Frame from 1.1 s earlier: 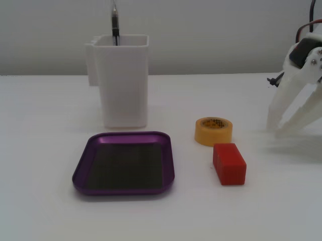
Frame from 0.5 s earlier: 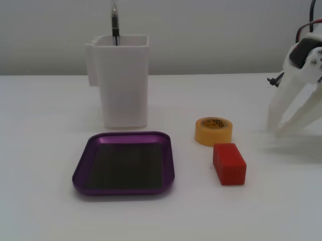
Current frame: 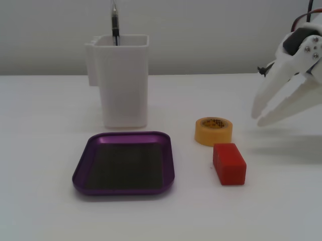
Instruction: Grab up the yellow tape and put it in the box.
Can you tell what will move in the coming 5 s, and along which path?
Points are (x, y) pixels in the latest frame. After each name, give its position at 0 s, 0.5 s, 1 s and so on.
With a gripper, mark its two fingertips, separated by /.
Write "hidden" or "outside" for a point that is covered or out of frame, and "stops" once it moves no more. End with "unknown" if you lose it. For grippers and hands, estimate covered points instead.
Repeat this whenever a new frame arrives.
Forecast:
yellow tape roll: (213, 132) (213, 132) (213, 132) (213, 132) (210, 122) (201, 98) (192, 73) (137, 124) (133, 133) (143, 150) (142, 152)
white robot gripper: (254, 117)/(259, 125) (233, 101)/(253, 111) (211, 85)/(248, 98) (212, 103)/(250, 112) (210, 108)/(245, 115) (206, 92)/(230, 101) (202, 77)/(214, 87) (146, 127)/(161, 132) (141, 133)/(156, 137) (149, 141)/(171, 144) (132, 136)/(178, 136)

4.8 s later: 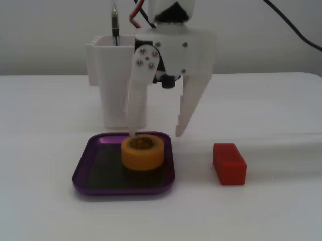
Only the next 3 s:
white robot gripper: (132, 136)/(178, 136) outside (217, 31)/(264, 55) (232, 94)/(270, 115) (237, 110)/(267, 133) (248, 114)/(263, 129) (256, 120)/(263, 129)

